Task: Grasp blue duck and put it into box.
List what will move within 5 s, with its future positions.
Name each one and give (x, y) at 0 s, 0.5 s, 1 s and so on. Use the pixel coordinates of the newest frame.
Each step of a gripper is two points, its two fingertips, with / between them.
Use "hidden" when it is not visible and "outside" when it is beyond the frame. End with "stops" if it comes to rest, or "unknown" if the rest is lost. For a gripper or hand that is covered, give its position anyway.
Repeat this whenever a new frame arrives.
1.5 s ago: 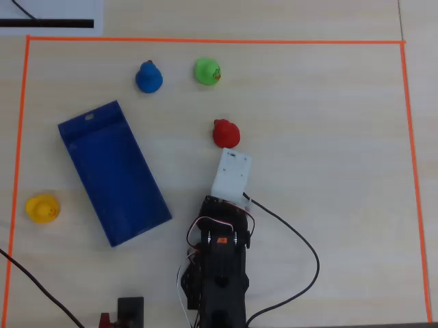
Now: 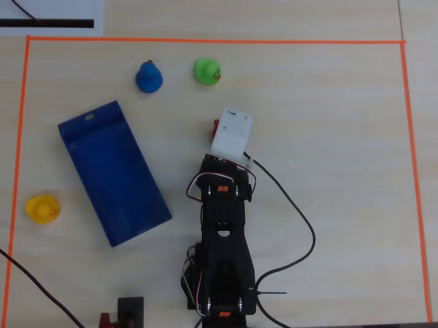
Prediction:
blue rubber duck: (149, 77) (149, 77) (149, 77) (149, 77) (149, 77) (149, 77) (149, 77) hidden hidden hidden (112, 187)
gripper: (221, 164)/(221, 164) (220, 148)/(220, 148) (185, 98)/(185, 98) (190, 86)/(190, 86) (127, 92)/(108, 88) (163, 60)/(135, 53) (165, 68)/(140, 61) (160, 73)/(148, 70) (125, 107)/(116, 103) (122, 174)/(112, 172) (178, 122)/(154, 112)

